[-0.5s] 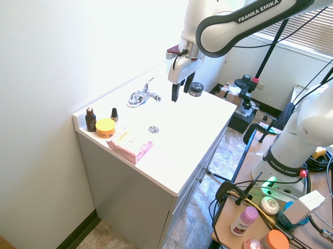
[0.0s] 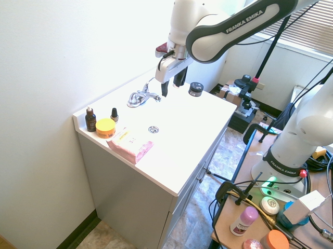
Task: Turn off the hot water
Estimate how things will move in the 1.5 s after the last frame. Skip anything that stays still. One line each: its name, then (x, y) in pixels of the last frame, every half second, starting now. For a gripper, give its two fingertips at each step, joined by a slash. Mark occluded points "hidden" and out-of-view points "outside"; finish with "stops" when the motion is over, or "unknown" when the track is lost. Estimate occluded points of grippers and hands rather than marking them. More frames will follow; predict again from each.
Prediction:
robot gripper: (165, 96)/(178, 87) (149, 94)/(164, 83) (140, 96)/(155, 86) (131, 100)/(146, 89)

